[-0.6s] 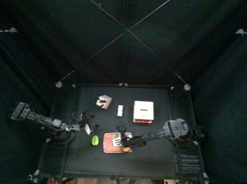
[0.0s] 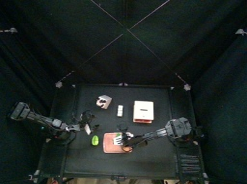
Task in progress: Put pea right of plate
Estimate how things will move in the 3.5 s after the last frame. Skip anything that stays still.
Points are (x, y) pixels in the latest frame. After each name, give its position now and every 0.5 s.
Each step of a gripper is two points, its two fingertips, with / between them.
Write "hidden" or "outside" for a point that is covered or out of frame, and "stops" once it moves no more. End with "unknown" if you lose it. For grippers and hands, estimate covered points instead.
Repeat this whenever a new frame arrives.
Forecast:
robot's right gripper: (116, 139)/(122, 138) (126, 139)/(132, 138) (139, 144)/(145, 144) (144, 145)/(150, 145) (144, 147)/(151, 146) (144, 147)/(150, 147) (144, 147)/(150, 147) (146, 146)/(154, 145)

